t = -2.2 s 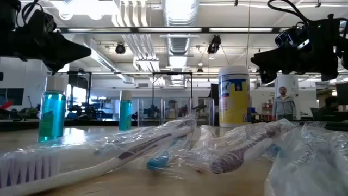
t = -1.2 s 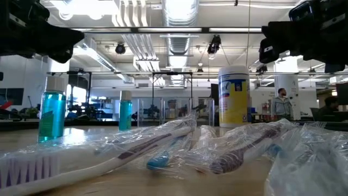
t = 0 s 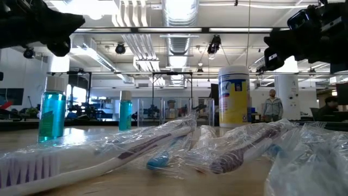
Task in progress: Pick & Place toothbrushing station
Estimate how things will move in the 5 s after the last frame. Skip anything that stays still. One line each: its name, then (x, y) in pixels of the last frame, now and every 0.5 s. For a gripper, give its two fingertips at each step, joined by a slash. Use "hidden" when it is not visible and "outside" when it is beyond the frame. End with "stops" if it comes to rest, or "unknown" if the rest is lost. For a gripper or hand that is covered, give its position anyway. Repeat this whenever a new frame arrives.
robot's left gripper: (87, 25)/(85, 23) (111, 17)/(110, 17) (125, 42)/(126, 41) (130, 58)/(133, 56) (128, 75)/(130, 75) (126, 74)/(127, 72) (123, 77)/(134, 74) (121, 93)/(133, 93) (120, 98)/(132, 99) (124, 100)/(132, 100) (124, 100)/(131, 100)
robot's right gripper: (268, 35)/(264, 39) (264, 39)/(260, 42) (265, 40)/(261, 42) (265, 46)/(261, 48) (265, 50)/(261, 51) (265, 50)/(261, 51) (265, 49)/(261, 51) (265, 50)/(261, 51) (265, 50)/(261, 51) (262, 52)/(258, 53) (262, 52)/(258, 53)

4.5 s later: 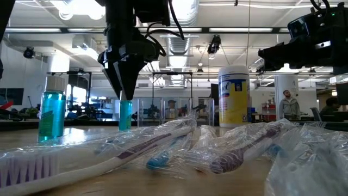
small blue mouthwash bottle: (126, 111) (126, 111) (126, 111) (128, 85) (130, 63) (130, 46) (132, 31) (158, 50) (175, 74) (173, 92) (173, 104)
robot's left gripper: (124, 100)/(132, 100) (125, 100)/(131, 100) (126, 100)/(129, 100) (128, 81)/(128, 80) (118, 34)/(115, 30) (93, 43)/(90, 38) (126, 22)/(126, 17) (164, 36)/(164, 34) (176, 63)/(173, 64) (174, 82)/(171, 82) (175, 93)/(171, 95)

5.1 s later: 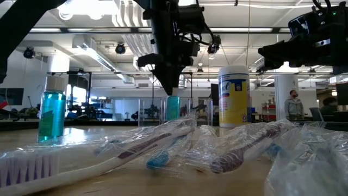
robot's left gripper: (175, 94)/(172, 95) (175, 97)/(171, 98) (174, 102)/(168, 103) (174, 95)/(168, 96) (157, 69)/(155, 68) (133, 89)/(133, 89) (130, 106)/(130, 106) (133, 116)/(133, 116) (136, 118)/(136, 118) (136, 117)/(136, 117) (133, 116)/(133, 116)
robot's right gripper: (262, 49)/(258, 50) (262, 49)/(258, 50) (262, 49)/(258, 50) (262, 49)/(258, 50) (262, 54)/(259, 55) (250, 62)/(249, 62) (225, 82)/(225, 82) (208, 99)/(208, 99) (206, 103)/(206, 103) (206, 104)/(206, 104) (208, 97)/(208, 97)

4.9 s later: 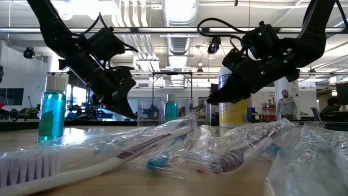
robot's left gripper: (135, 117)/(135, 117) (120, 101)/(120, 101) (104, 53)/(104, 53) (82, 44)/(77, 39) (75, 57)/(56, 39) (70, 69)/(43, 51) (71, 78)/(43, 64) (71, 88)/(44, 77) (73, 90)/(48, 82) (72, 88)/(54, 82) (68, 86)/(56, 81)
robot's right gripper: (207, 102)/(207, 102) (226, 62)/(226, 63) (256, 34)/(256, 34) (256, 45)/(256, 46) stops

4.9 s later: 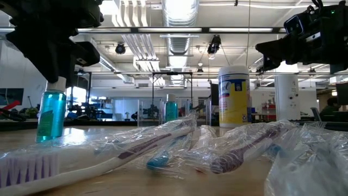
blue mouthwash bottle with green label: (52, 111) (49, 111) (50, 111) (51, 111) (69, 76) (69, 56) (67, 63) (73, 55) (94, 24) (129, 25) (172, 48)
robot's left gripper: (68, 86)/(57, 81) (70, 87)/(52, 79) (70, 91)/(52, 84) (66, 93)/(54, 89) (80, 63)/(68, 58) (78, 34)/(69, 28) (66, 53)/(57, 47) (65, 60)/(57, 54) (89, 25)/(84, 19) (138, 10)/(137, 6) (173, 40)/(173, 38)

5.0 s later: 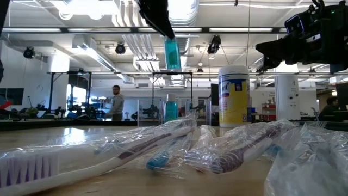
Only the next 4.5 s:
blue mouthwash bottle with green label: (172, 48) (173, 68) (171, 85) (168, 102) (167, 109) (168, 110) stops
robot's left gripper: (173, 40)/(173, 38) (176, 66)/(175, 65) (175, 75)/(175, 75) (172, 91)/(172, 91) (171, 100)/(170, 100) (172, 97)/(172, 98) (170, 69)/(169, 68) (164, 18)/(164, 17) (128, 47)/(128, 47) (117, 65)/(117, 65)
robot's right gripper: (256, 47)/(256, 47) (256, 47)/(256, 47) (256, 47)/(256, 47) (256, 47)/(256, 47) (256, 47)/(256, 47) (256, 47)/(256, 47) (256, 47)/(256, 47) (256, 47)/(255, 47) (251, 41)/(251, 41) (237, 42)/(237, 42)

